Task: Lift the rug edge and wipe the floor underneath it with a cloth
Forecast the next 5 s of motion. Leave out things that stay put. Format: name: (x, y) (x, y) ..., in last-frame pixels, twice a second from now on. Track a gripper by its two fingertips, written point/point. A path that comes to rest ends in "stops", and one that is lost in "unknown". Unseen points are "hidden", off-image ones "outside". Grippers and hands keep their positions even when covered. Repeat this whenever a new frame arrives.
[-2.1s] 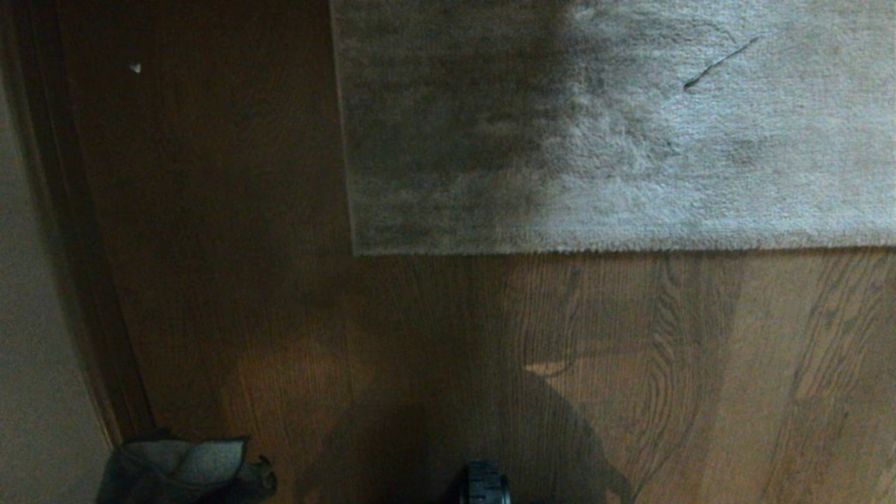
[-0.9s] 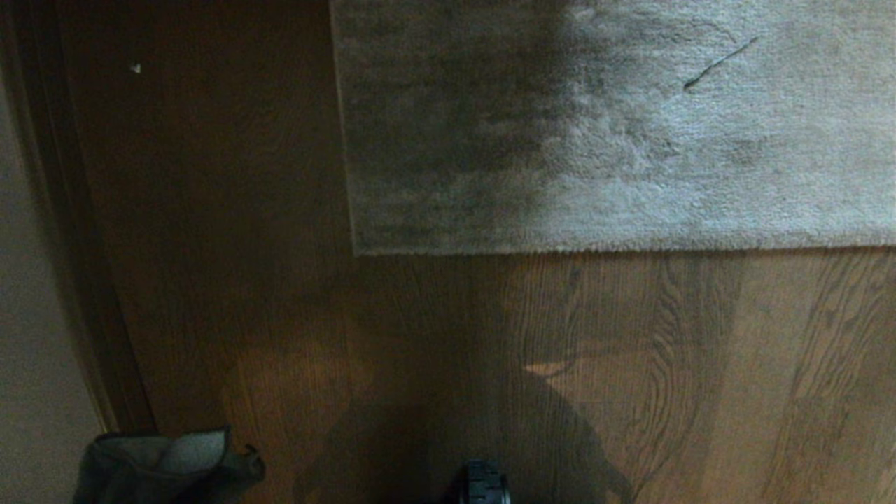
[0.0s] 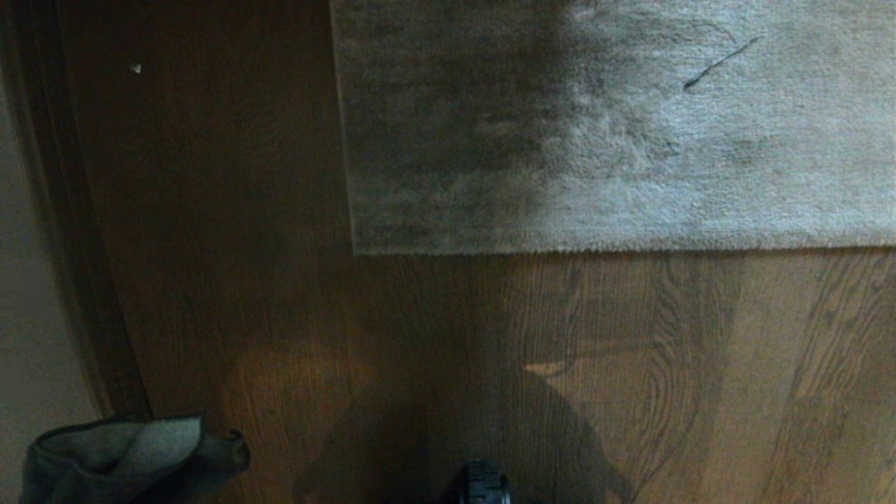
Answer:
robot's right gripper: outside outside outside outside outside outside outside outside (845, 464)/(847, 463) (772, 432)/(774, 431) (685, 349)/(687, 348)

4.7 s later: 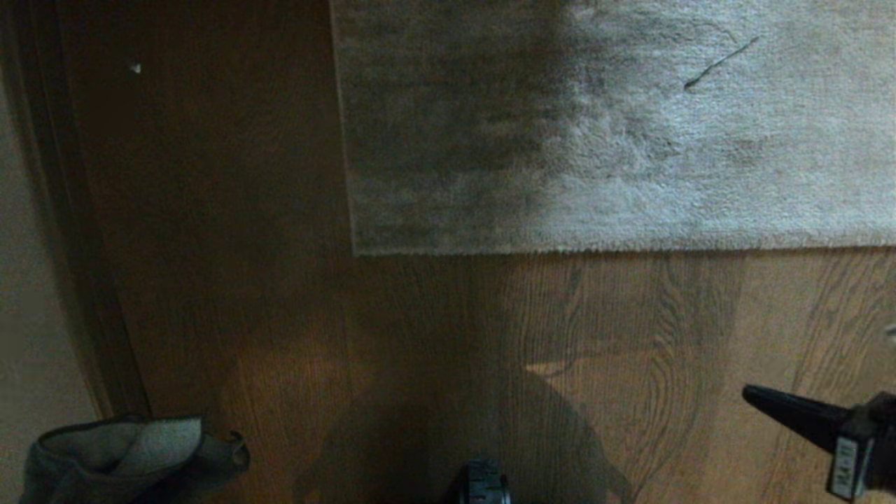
robot's right gripper: (743, 404)/(745, 403) (655, 325)/(656, 325) (617, 309)/(618, 309) (561, 293)/(562, 294) (512, 306)/(514, 307) (466, 317)/(481, 317) (437, 335)/(487, 330) (434, 358)/(496, 348) (448, 340)/(511, 335) (451, 302)/(514, 302) (445, 279)/(509, 282)

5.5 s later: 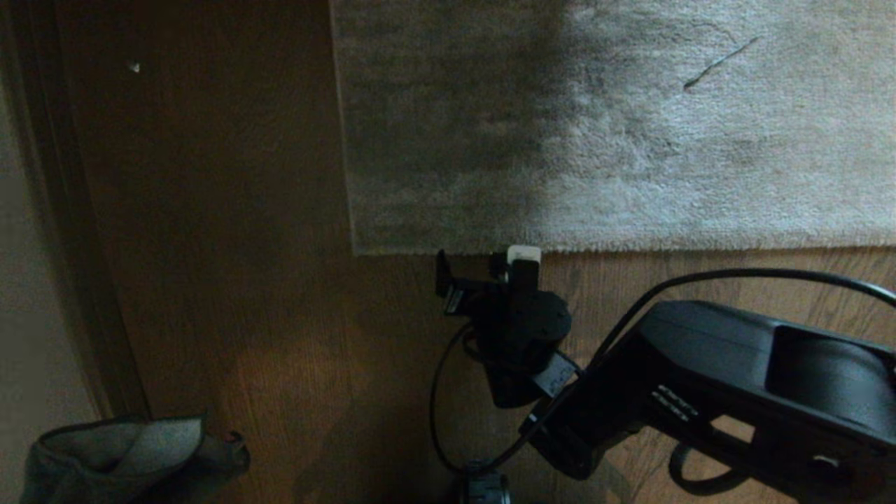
robot's right gripper: (436, 266)/(500, 271) (430, 265)/(493, 270) (426, 267)/(488, 272) (422, 264)/(483, 270) (425, 258)/(485, 266) (438, 244)/(497, 253) (443, 233)/(504, 243) (428, 221)/(493, 232) (398, 213)/(470, 225) (377, 212)/(455, 224) (376, 214)/(452, 230)

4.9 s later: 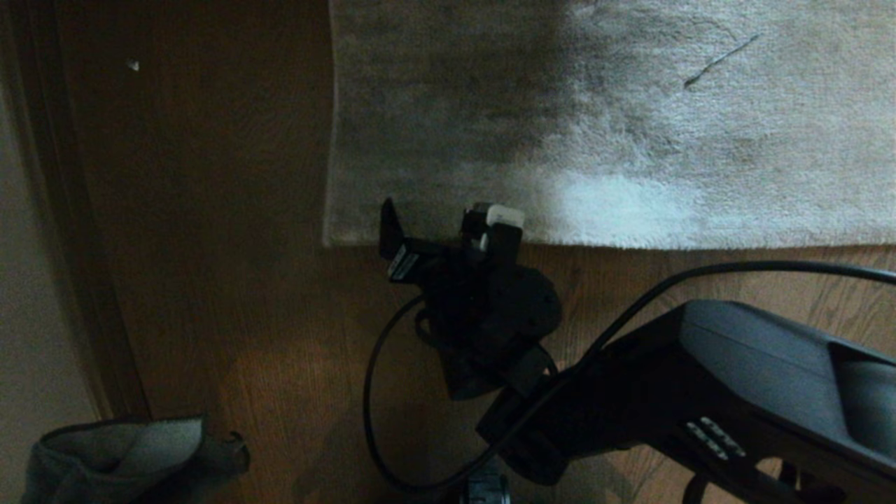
robot's right gripper: (376, 214)/(453, 229) (382, 222)/(453, 241) (418, 219)/(479, 242) (441, 192)/(490, 227) (436, 160)/(482, 202) (414, 172)/(466, 210) (426, 190)/(453, 209) (428, 210)/(437, 216) (437, 212)/(447, 218) (474, 196)/(484, 203) (521, 181)/(530, 188)

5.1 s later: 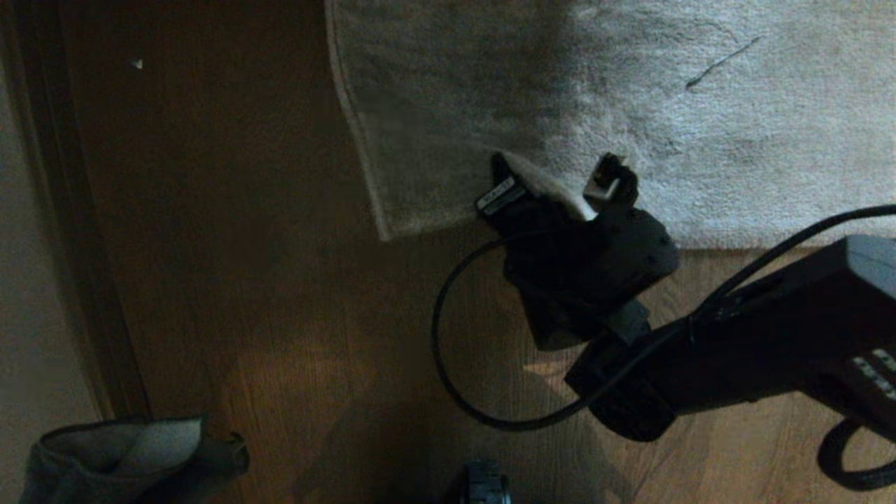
grey rug: (629, 119) (655, 113) (685, 108) (699, 106) (707, 105) stops
robot's right gripper: (533, 172)/(541, 180) (567, 163)/(573, 173) (612, 133)/(614, 145) (622, 119)/(622, 132) (648, 99)/(647, 113) (671, 88)/(669, 102) (673, 87)/(672, 102) (671, 88)/(670, 103) (670, 90)/(669, 104) (669, 94)/(669, 108) (670, 102)/(671, 116)

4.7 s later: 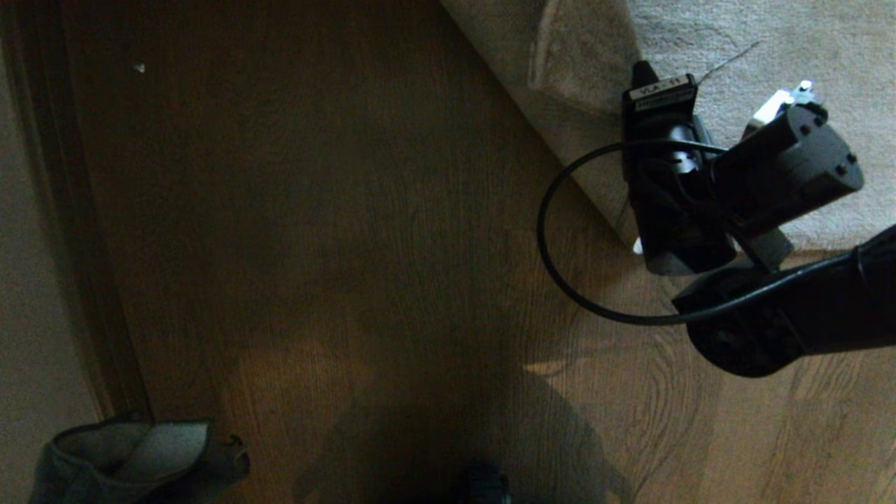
dark green cloth: (134, 466) (136, 467) (128, 466) (126, 463) (146, 463) (187, 442) (238, 405) (289, 369) (352, 345) (415, 321) (466, 285)
robot's left gripper: outside outside outside outside outside outside (136, 419)/(139, 420) (248, 388)/(249, 390) (348, 362)/(350, 363) (422, 342)/(424, 343) (482, 304)/(484, 305)
robot's right gripper: (669, 97)/(669, 111) (671, 108)/(672, 122) (680, 97)/(679, 112) (697, 55)/(695, 71) (701, 11)/(699, 29) outside/(700, 14) (694, 5)/(692, 23) (687, 16)/(685, 34) (676, 26)/(676, 43) (668, 36)/(668, 52) (666, 44)/(666, 59)

